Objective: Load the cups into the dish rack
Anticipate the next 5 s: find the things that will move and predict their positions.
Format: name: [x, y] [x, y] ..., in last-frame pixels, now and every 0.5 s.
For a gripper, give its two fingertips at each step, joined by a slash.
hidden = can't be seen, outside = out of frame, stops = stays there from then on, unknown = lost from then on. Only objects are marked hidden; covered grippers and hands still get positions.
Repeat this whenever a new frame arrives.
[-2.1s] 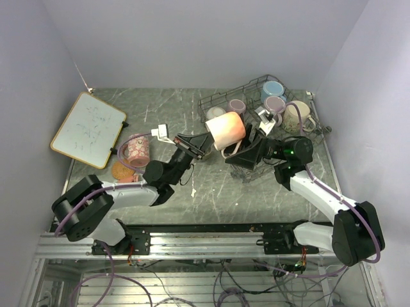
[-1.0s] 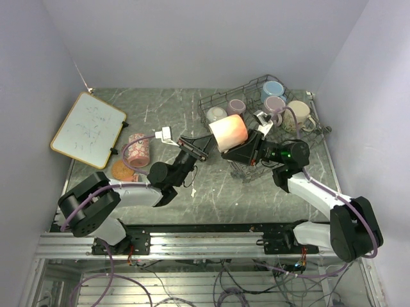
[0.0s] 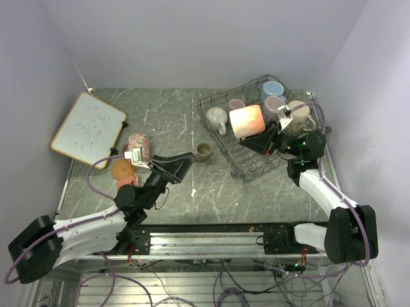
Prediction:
orange and cream mug: [247, 123] [251, 117] [251, 116] [249, 118] [244, 121] [240, 123] [238, 125] [239, 125] [241, 125] stops
robot's left gripper: [192, 153]/[195, 156] [185, 152]/[197, 156] [181, 156]/[198, 162] [176, 157]/[192, 163] stops
robot's right gripper: [240, 141]/[240, 139] [245, 133]/[246, 132] [249, 131]/[251, 129] [250, 131]/[251, 129] [244, 134]/[245, 133] [241, 138]/[243, 137] [241, 139]/[243, 138] [242, 140]/[244, 139] [245, 140]/[247, 139] [248, 139]/[250, 138] [249, 138]/[251, 137]

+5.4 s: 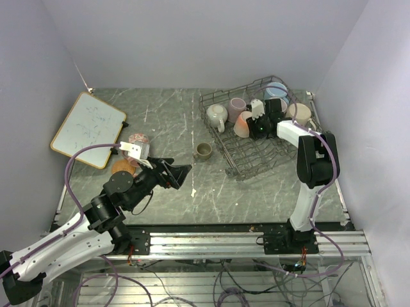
robot's left gripper: [174, 159]/[191, 165] [173, 159]/[190, 165] [173, 159]/[190, 165] [167, 156]/[188, 160] [168, 150]/[190, 156] [150, 137]/[173, 139] [119, 136]/[136, 130] [122, 143]/[122, 142] [128, 146]/[128, 146] [137, 143]/[137, 142] [137, 142]/[139, 141]
robot's right gripper: [250, 136]/[255, 133] [251, 134]/[259, 130] [250, 128]/[260, 122] [249, 121]/[259, 114] [246, 133]/[255, 123] [244, 145]/[251, 133] stops

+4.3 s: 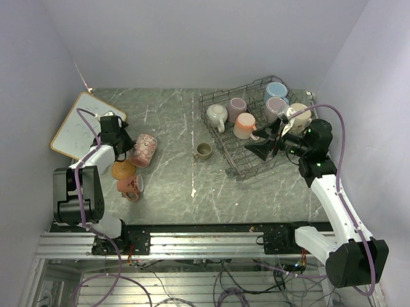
pink patterned mug: [143, 150] [145, 151] [145, 152] [146, 152] [149, 152] [154, 151] [161, 149] [164, 149] [164, 149] [148, 152] [145, 151]
robot's left gripper: [133, 144]/[133, 144] [140, 142]/[142, 141] [131, 143]/[134, 141] [129, 146]/[130, 146] [135, 156]/[136, 155] [142, 154]/[144, 153] [152, 146]/[154, 145] [160, 140]/[163, 139] [171, 140]/[174, 139] [169, 143]/[173, 142] [126, 128]/[132, 126]

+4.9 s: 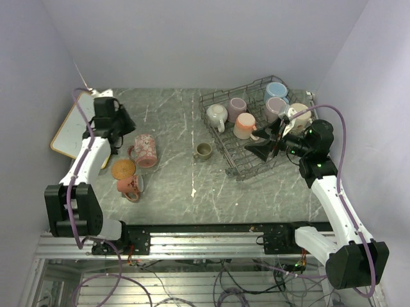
pink patterned mug: [145, 151] [145, 151] [145, 151] [145, 151] [145, 151] [147, 148] [158, 150] [166, 152] [173, 155] [180, 158] [182, 163]
robot's left gripper: [131, 127]/[137, 125] [123, 144]/[126, 142] [124, 149]/[131, 146] [126, 151]/[132, 150] [127, 153]/[133, 152] [132, 151]/[132, 151] [142, 153]/[142, 153] [148, 159]/[148, 159] [159, 166]/[159, 166] [169, 172]/[169, 172] [172, 178]/[172, 178]
robot's right gripper: [245, 145]/[252, 132] [245, 147]/[251, 134] [244, 147]/[250, 134] [244, 147]/[250, 134] [244, 147]/[251, 134] [244, 147]/[251, 134] [244, 147]/[250, 134] [226, 162]/[229, 150] [209, 166]/[213, 160] [195, 173]/[201, 174] [182, 174]/[190, 177]

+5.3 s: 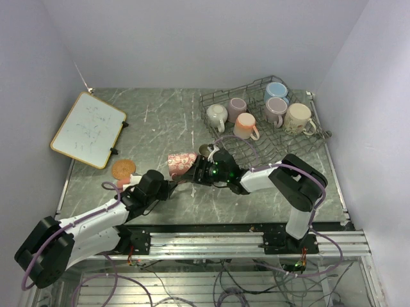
robot's left gripper: [176, 182]/[176, 182] [185, 186]/[185, 186] [191, 180]/[191, 180] [185, 177]/[186, 175] [175, 173]/[176, 171] [166, 182]/[179, 173] [169, 176]/[178, 167] [177, 175]/[180, 169] [179, 172]/[180, 170] stops
robot's right gripper: [181, 177]/[191, 180] [185, 176]/[192, 180] [189, 177]/[191, 178] stops

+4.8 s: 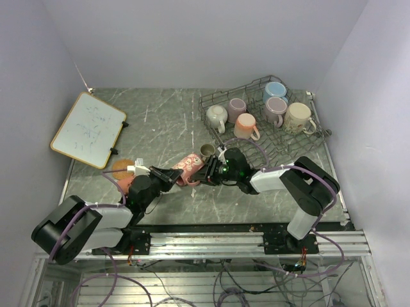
pink patterned mug: [188, 169] [188, 169] [186, 170] [182, 170] [182, 168] [186, 161] [195, 145] [207, 130] [219, 129] [231, 127] [240, 125]
robot's left gripper: [182, 171]/[182, 170] [181, 173]/[182, 172] [180, 175]/[181, 174] [176, 183]/[179, 180] [173, 184]/[179, 179] [170, 174]/[179, 170] [164, 155]/[175, 154] [167, 153]/[180, 151] [169, 154]/[182, 153] [169, 157]/[182, 156] [169, 159]/[182, 158]
robot's right gripper: [191, 176]/[194, 179] [192, 176]/[194, 179] [191, 179]/[193, 181] [186, 175]/[188, 176] [187, 174]/[189, 175] [187, 170]/[189, 171] [195, 156]/[196, 156] [218, 135]/[218, 136] [239, 125]/[239, 126] [247, 127]/[248, 128] [246, 130]/[248, 130]

